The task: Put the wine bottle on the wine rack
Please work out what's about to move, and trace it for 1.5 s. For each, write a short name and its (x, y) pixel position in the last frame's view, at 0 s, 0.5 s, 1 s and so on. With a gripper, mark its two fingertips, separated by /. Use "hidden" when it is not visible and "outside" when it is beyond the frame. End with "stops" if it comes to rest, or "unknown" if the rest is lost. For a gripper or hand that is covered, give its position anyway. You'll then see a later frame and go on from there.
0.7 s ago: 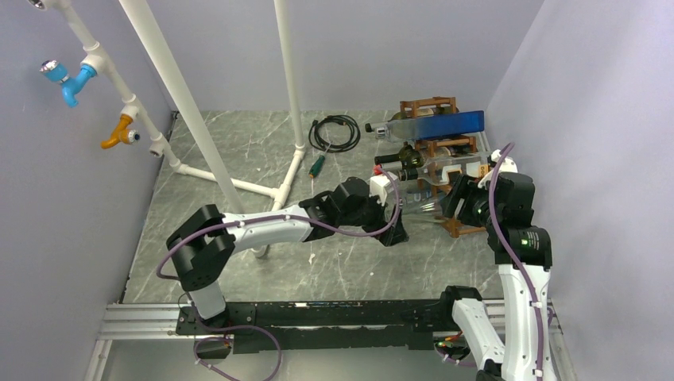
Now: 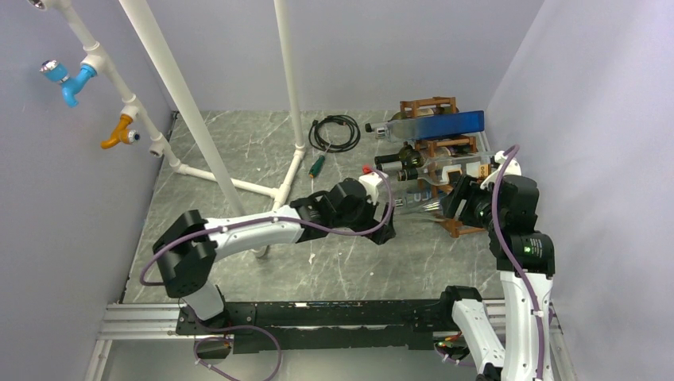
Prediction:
robot's left gripper: (371, 219)/(394, 234) (331, 185)/(357, 205) (222, 156)/(249, 182) (157, 159)/(183, 185)
robot's right gripper: (442, 200)/(466, 206) (454, 182)/(488, 190) (496, 163)/(537, 177) (534, 167)/(579, 183)

